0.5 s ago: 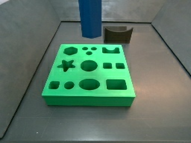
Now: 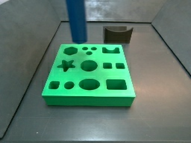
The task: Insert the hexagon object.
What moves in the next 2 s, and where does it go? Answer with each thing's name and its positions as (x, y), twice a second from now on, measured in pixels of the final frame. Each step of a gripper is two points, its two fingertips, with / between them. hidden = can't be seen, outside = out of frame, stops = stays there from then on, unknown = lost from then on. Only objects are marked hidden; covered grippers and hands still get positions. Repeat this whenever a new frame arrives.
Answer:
blue hexagonal peg: (76, 16) (70, 25) (66, 29) (64, 35) (63, 41)
robot gripper: outside (56, 18)/(74, 17) (55, 18)/(73, 17) (54, 26)/(72, 25) (54, 34)/(71, 33)

